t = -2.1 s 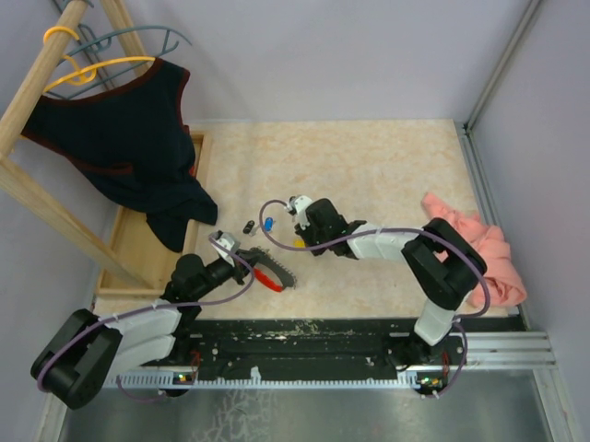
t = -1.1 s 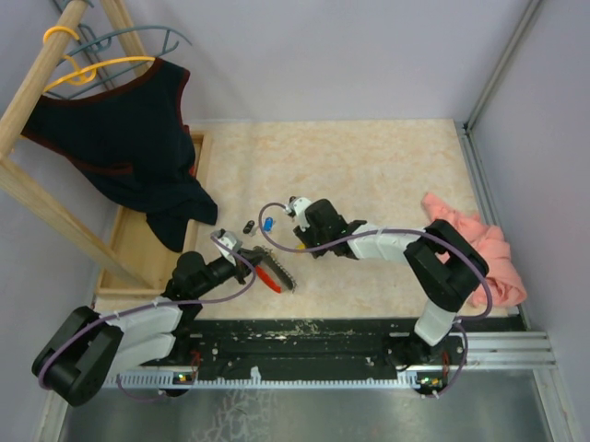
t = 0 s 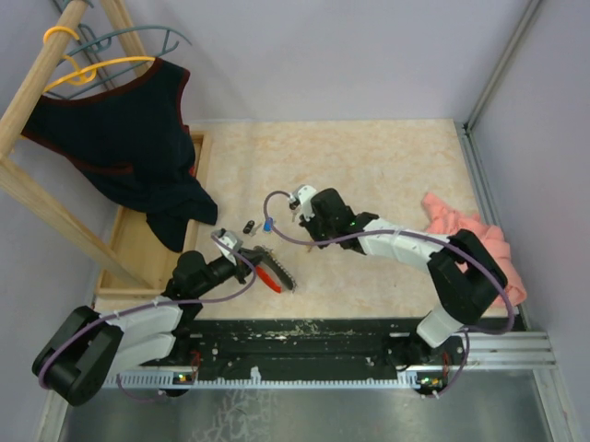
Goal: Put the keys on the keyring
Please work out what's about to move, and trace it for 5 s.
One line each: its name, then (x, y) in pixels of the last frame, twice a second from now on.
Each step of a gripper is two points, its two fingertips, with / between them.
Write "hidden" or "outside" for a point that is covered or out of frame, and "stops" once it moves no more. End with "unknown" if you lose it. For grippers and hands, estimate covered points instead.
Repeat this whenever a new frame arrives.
robot's right gripper: (313, 236)/(313, 235) (325, 246)/(326, 245) (315, 249)/(316, 249) (305, 248)/(309, 244) (308, 249)/(314, 244) (306, 247)/(311, 243) (307, 248)/(310, 246) stops

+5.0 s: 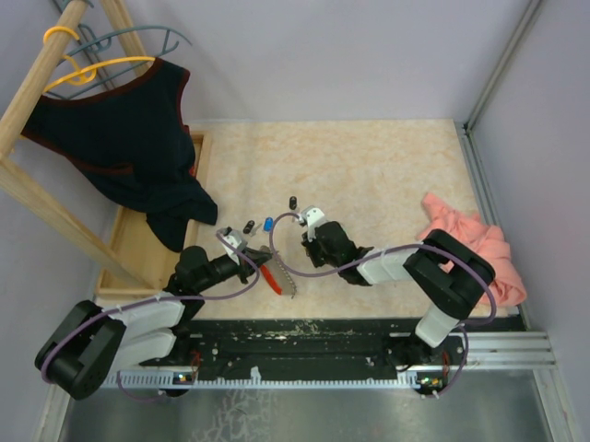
metal keyring holder with red handle: (277, 272) (281, 272) (288, 269) (288, 272) (288, 275) (288, 275) (291, 273) stops
yellow-headed key: (307, 248) (302, 249) (296, 255) hidden hidden hidden hidden hidden hidden hidden hidden
robot's left gripper: (271, 255)/(271, 255) (276, 256)/(276, 256) (287, 253)/(287, 253) (291, 257)/(291, 257) (291, 258)/(291, 258) (290, 259)/(290, 259) (290, 255)/(290, 255) stops
robot's right gripper: (307, 249)/(307, 249) (308, 243)/(308, 243) (303, 250)/(303, 250) (302, 257)/(302, 256) (302, 258)/(303, 258) (302, 259)/(302, 259) (298, 257)/(298, 256) (301, 251)/(301, 250) (306, 258)/(306, 257) (302, 252)/(302, 252) (302, 255)/(302, 254)

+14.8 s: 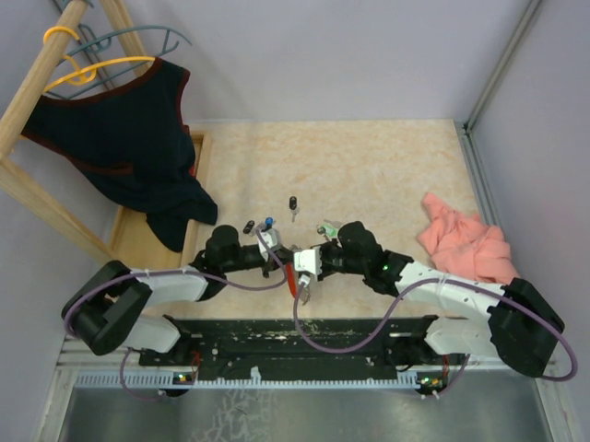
robot's left gripper: (299, 256)/(299, 256) (295, 252)/(295, 252) (292, 252)/(292, 252) (289, 251)/(291, 255) (293, 250)/(295, 259) (297, 252)/(298, 258) (298, 255)/(298, 255) (296, 249)/(296, 249) (295, 249)/(295, 249) (294, 249)/(294, 249) (287, 243)/(292, 252)

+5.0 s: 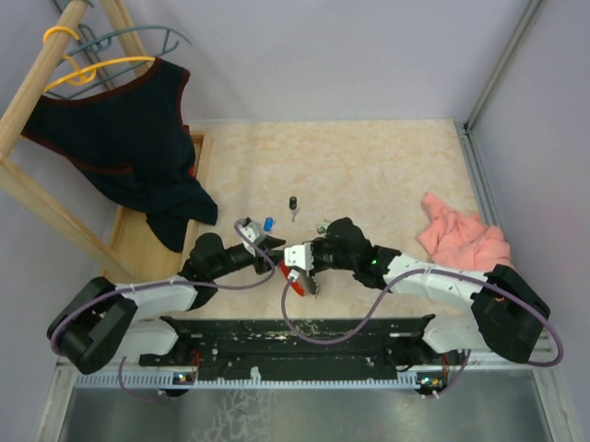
metal keyring holder with red handle: (299, 275) (294, 272) (292, 267) (290, 263) (289, 263) (289, 265) (286, 260) (282, 252) (275, 249) stops
robot's left gripper: (287, 243)/(292, 252) (279, 247)/(288, 256) (284, 260)/(293, 262) (292, 268)/(300, 265) (295, 264)/(301, 262) (296, 264)/(297, 264) (294, 268)/(294, 268) (291, 251)/(291, 251) (279, 251)/(279, 251) stops
robot's right gripper: (299, 250)/(299, 249) (298, 246)/(298, 245) (298, 242)/(298, 241) (295, 238)/(296, 238) (294, 241)/(294, 240) (298, 241)/(298, 240) (312, 236)/(314, 232) (312, 253)/(315, 249) (302, 253)/(304, 249) (294, 257)/(296, 253) (292, 250)/(293, 247)

